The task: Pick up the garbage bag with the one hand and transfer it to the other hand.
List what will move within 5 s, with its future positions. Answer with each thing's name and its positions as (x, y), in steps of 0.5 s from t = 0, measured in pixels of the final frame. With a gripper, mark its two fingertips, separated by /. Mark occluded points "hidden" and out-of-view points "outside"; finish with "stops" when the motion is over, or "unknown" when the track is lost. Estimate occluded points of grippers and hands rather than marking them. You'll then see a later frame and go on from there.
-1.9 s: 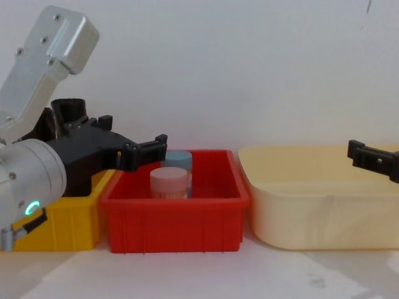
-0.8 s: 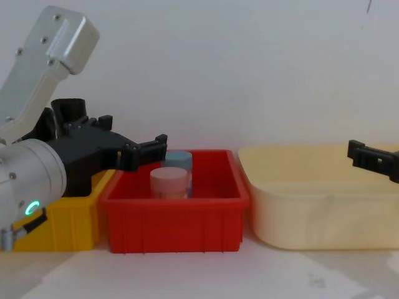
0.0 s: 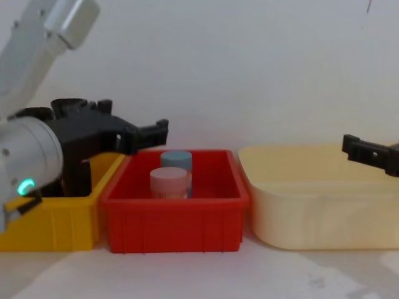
left gripper: (165, 136)/(165, 126) (87, 97)/(89, 90) (48, 100)/(49, 94) (8, 104)/(8, 99) (16, 113)/(21, 109) (37, 124)/(48, 120) (54, 134)/(70, 129) (56, 135)/(71, 131) (58, 137)/(72, 132) stops
right gripper: (350, 151)/(345, 143) (287, 113)/(282, 108) (237, 113)/(237, 111) (187, 113)/(191, 113) (167, 121)/(173, 120) (155, 130)/(163, 129) (145, 140)/(155, 138) (144, 150)/(154, 147) (144, 160)/(154, 156) (144, 168)/(154, 164) (145, 174)/(153, 169)

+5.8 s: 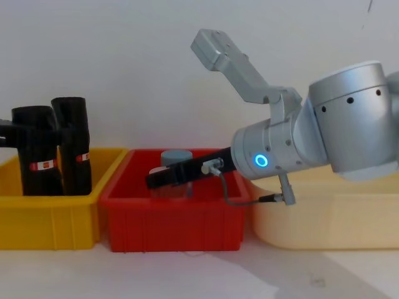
black garbage bag roll: (41, 168) (41, 168) (41, 168) (40, 167) (44, 111) (85, 47) (167, 31) (237, 38) (271, 44) (277, 45) (280, 46)
pink-lidded toothpick jar: (169, 200) (169, 200) (168, 199) (168, 199) (171, 148) (212, 91) (285, 75) (334, 108) (338, 184) stops
left gripper: (59, 138)/(73, 133) (57, 137)/(67, 133) (56, 137)/(62, 133) (54, 136)/(56, 133) (55, 78)/(57, 76) (94, 18)/(96, 18) (177, 0)/(177, 0) (249, 1)/(248, 2) (286, 4)/(284, 6) (294, 6)/(291, 8) (296, 6)/(293, 8)
right gripper: (147, 183)/(153, 178) (147, 183)/(152, 178) (147, 183)/(152, 178) (147, 183)/(152, 178) (151, 128)/(156, 125) (192, 70)/(196, 69) (265, 55)/(267, 54) (321, 63)/(322, 62) (344, 73)/(346, 72) (321, 59)/(325, 59) (287, 47)/(294, 48)

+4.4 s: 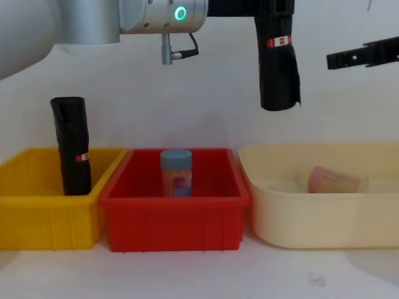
black garbage bag roll: (277, 45) (280, 45) (281, 46) (281, 46) (281, 46) (280, 46) (278, 47) (276, 47) (282, 46) (318, 53) (355, 111)
left gripper: (294, 6)/(291, 8) (296, 6)/(293, 8) (297, 6)/(294, 8) (297, 6)/(294, 8) (297, 6)/(294, 8) (297, 6)/(294, 8) (298, 6)/(294, 8) (299, 6)/(293, 8) (306, 5)/(288, 9) (312, 5)/(280, 9) (312, 5)/(279, 9)
right gripper: (329, 62)/(332, 62) (292, 47)/(298, 48) (269, 45)/(279, 47) (267, 65)/(276, 64) (259, 70)/(268, 69) (254, 68)/(263, 68) (252, 65)/(259, 66) (250, 65)/(256, 65) (256, 64)/(261, 64) (292, 60)/(296, 60) (336, 59)/(338, 59)

